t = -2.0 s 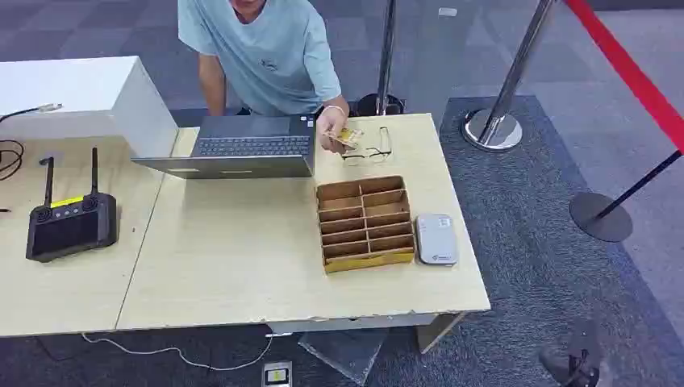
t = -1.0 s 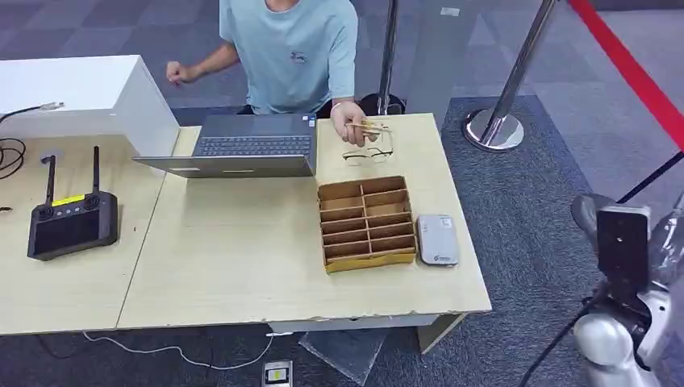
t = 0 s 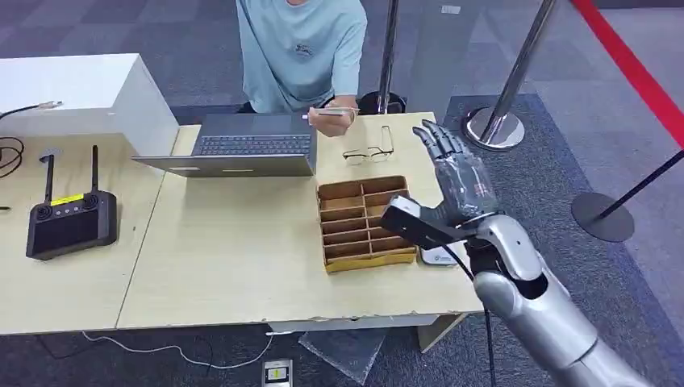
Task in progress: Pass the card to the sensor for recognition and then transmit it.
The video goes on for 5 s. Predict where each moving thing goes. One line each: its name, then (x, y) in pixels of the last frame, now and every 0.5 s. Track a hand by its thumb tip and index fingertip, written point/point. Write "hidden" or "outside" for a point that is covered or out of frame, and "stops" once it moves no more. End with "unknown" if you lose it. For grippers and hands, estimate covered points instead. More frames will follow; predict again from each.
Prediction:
yellow card: (342, 109) (347, 132) (352, 154) (356, 158) (361, 174) (362, 180) (364, 183) (384, 180) (429, 174) (457, 207) (463, 221)
stack of yellow cards: (330, 113) (335, 133) (340, 153) (342, 153) (347, 166) (346, 168) (351, 173) (341, 161) (318, 132) (352, 164) (355, 168)
robot hand: (411, 203)/(415, 129) (393, 205)/(393, 137) (374, 208)/(371, 144) (366, 208)/(361, 146) (366, 206)/(361, 150) (371, 190)/(369, 179) (374, 189)/(373, 179) (395, 186)/(395, 177) (438, 182)/(440, 172) (465, 214)/(468, 205) (467, 226)/(470, 218)
human hand on the right: (330, 109)/(311, 114) (336, 126)/(317, 127) (341, 144)/(323, 140) (344, 144)/(327, 138) (352, 158)/(333, 154) (354, 167)/(335, 160) (362, 174)/(336, 175) (353, 165)/(337, 168) (330, 137)/(344, 150) (356, 169)/(364, 181) (360, 173)/(366, 185)

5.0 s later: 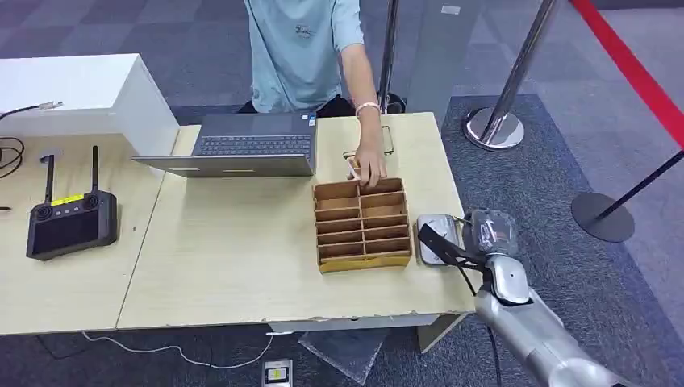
yellow card: (463, 221) (454, 228) (449, 222) (457, 224) (451, 244) (442, 249) (438, 254) (442, 249) (456, 228) (436, 226) (419, 233)
wooden compartment organizer: (361, 224) (361, 224) (361, 224) (361, 224) (361, 224) (358, 224) (351, 224) (348, 224) stops
gray card reader: (436, 239) (433, 243) (432, 245) (432, 245) (431, 246) (424, 247) (416, 248) stops
stack of yellow cards: (355, 168) (354, 153) (375, 139) (385, 132) (387, 131) (379, 131) (377, 134) stops
robot hand: (467, 226)/(470, 218) (458, 233)/(461, 224) (457, 229)/(460, 220) (466, 232)/(468, 223) (458, 251)/(461, 241) (447, 259)/(449, 250) (441, 265)/(446, 256) (447, 261)/(451, 251) (466, 238)/(469, 229) (446, 235)/(449, 226) (429, 241)/(432, 231)
human hand on the right: (360, 173)/(366, 185) (354, 156)/(364, 159) (377, 140)/(387, 149) (384, 130)/(393, 138) (382, 130)/(398, 136) (376, 130)/(386, 139) (375, 133)/(384, 146) stops

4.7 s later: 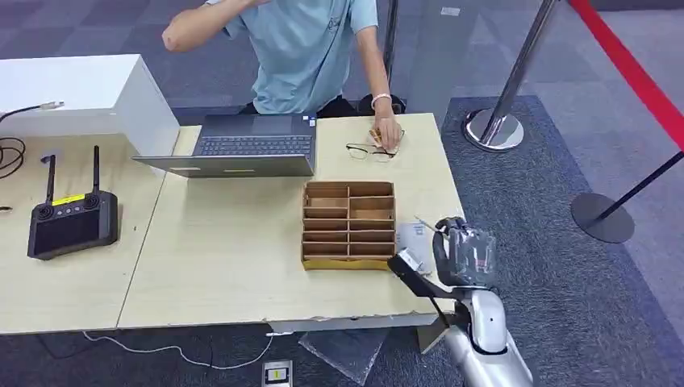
yellow card: (427, 226) (414, 238) (400, 250) (410, 236) (423, 227) (425, 234) (421, 237) (417, 241) (421, 227) (417, 192) (405, 152)
wooden compartment organizer: (348, 224) (341, 225) (333, 226) (331, 227) (331, 227) (332, 226) (333, 223) stops
eyeglasses: (374, 148) (374, 148) (374, 148) (374, 148) (374, 148) (373, 147) (371, 145) (370, 143) (321, 71) hidden hidden
stack of yellow cards: (378, 137) (378, 137) (378, 137) (378, 137) (378, 137) (378, 135) (377, 129) (377, 123) (361, 76) hidden hidden
robot hand: (438, 234)/(441, 224) (423, 245)/(426, 236) (408, 256)/(411, 247) (421, 243)/(424, 234) (435, 235)/(438, 226) (436, 242)/(440, 233) (432, 246)/(436, 237) (428, 251)/(432, 241) (432, 237)/(436, 227) (429, 203)/(433, 193) (418, 165)/(423, 153)
human hand on the left: outside outside outside outside (277, 49)/(285, 49) (328, 121)/(342, 123) (332, 127)/(345, 127) (337, 132)/(347, 132) (291, 64)/(296, 59) outside outside
human hand on the right: (376, 135)/(387, 149) (376, 135)/(387, 149) (376, 135)/(387, 149) (376, 135)/(387, 149) (376, 135)/(387, 149) (376, 133)/(387, 146) (377, 128)/(386, 141) (377, 124)/(385, 135) (358, 76)/(367, 83) (325, 28)/(335, 31) (292, 0)/(299, 0)

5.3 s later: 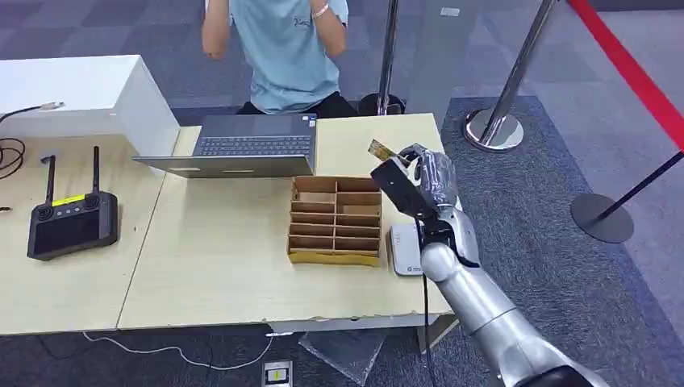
yellow card: (385, 154) (378, 159) (349, 119) (334, 119) (318, 119) (325, 114) (334, 117) (330, 150) (327, 184) (325, 211) (333, 215)
stack of yellow cards: hidden (336, 63) (337, 158) hidden hidden hidden hidden hidden hidden (396, 165) (411, 211)
robot hand: (399, 166)/(405, 155) (391, 170)/(399, 159) (367, 129)/(375, 119) (350, 128)/(358, 117) (334, 127)/(341, 116) (328, 132)/(347, 102) (334, 142)/(363, 90) (376, 168)/(401, 103) (418, 193)/(438, 116) (450, 214)/(467, 128) (444, 217)/(463, 140)
human hand on the left: outside outside outside outside (307, 110)/(307, 123) (316, 108)/(318, 118) (326, 112)/(329, 119) (327, 144)/(327, 152) (328, 176)/(325, 186) (331, 202)/(326, 213) (339, 204)/(335, 215)
human hand on the right: outside (337, 65)/(341, 73) (344, 166)/(352, 179) (350, 143)/(357, 154) (357, 120)/(363, 129) (352, 111)/(359, 119) (349, 109)/(357, 117) (362, 127)/(373, 138) (374, 145)/(388, 158) (386, 167)/(402, 181) (395, 204)/(410, 215)

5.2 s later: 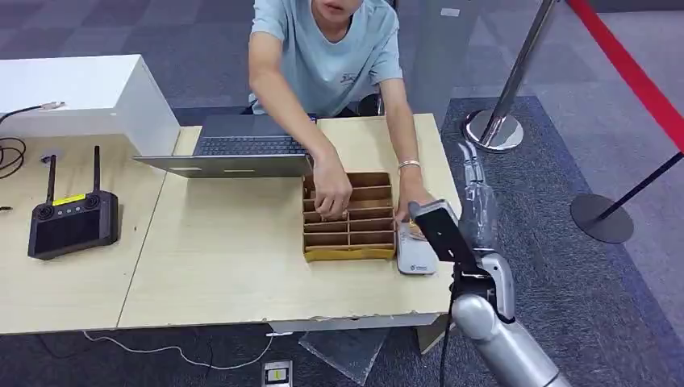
yellow card: (336, 216) (340, 219) (341, 220) (351, 223) (351, 226) (351, 227) (351, 227) (351, 227) (351, 227) (349, 229) (347, 232)
wooden compartment organizer: (348, 216) (355, 218) (355, 218) (363, 220) (363, 220) (363, 220) (363, 220) (363, 220) (363, 220) (363, 223) (362, 227)
gray card reader: (417, 248) (439, 238) hidden (454, 239) stops
stack of yellow cards: (417, 230) (446, 207) (444, 205) hidden (452, 215) (450, 214) hidden hidden hidden hidden hidden
robot hand: (441, 218)/(462, 144) (431, 218)/(449, 146) (427, 216)/(444, 148) (410, 213)/(429, 148) (379, 219)/(392, 160) (362, 226)/(374, 179) (357, 231)/(368, 189) (355, 235)/(367, 196) (354, 240)/(365, 204) (354, 239)/(364, 201) (354, 237)/(364, 196)
human hand on the left: (342, 205)/(339, 216) (347, 212)/(343, 223) (348, 211)/(344, 220) (359, 213)/(354, 223) (359, 219)/(354, 234) (347, 174)/(350, 189) outside outside outside outside outside
human hand on the right: (399, 219)/(413, 229) (433, 204)/(448, 213) (431, 203)/(446, 213) (431, 208)/(456, 218) (433, 213)/(469, 223) (431, 215)/(470, 224) (409, 189)/(440, 196) (381, 156)/(402, 161) (354, 122)/(365, 126) (347, 108)/(351, 113) (346, 98)/(344, 105)

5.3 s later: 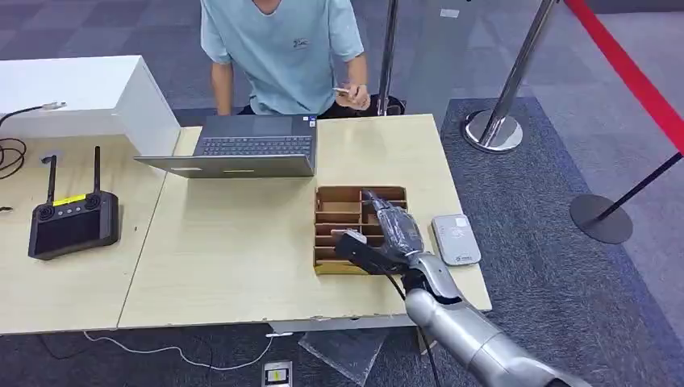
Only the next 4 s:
yellow card: (345, 234) (349, 231) (351, 230) (352, 231) (352, 232) (353, 233) (354, 233) (356, 232) (356, 211)
stack of yellow cards: (344, 91) (351, 151) (353, 177) (352, 179) stops
robot hand: (354, 236)/(363, 192) (340, 235)/(349, 186) (322, 236)/(330, 183) (301, 237)/(308, 183) (321, 242)/(323, 196) (340, 247)/(339, 208) (347, 236)/(345, 224) (349, 235)/(347, 224) (348, 215)/(348, 203)
human hand on the right: (345, 92)/(340, 101) (351, 151)/(361, 158) (353, 177)/(370, 181) stops

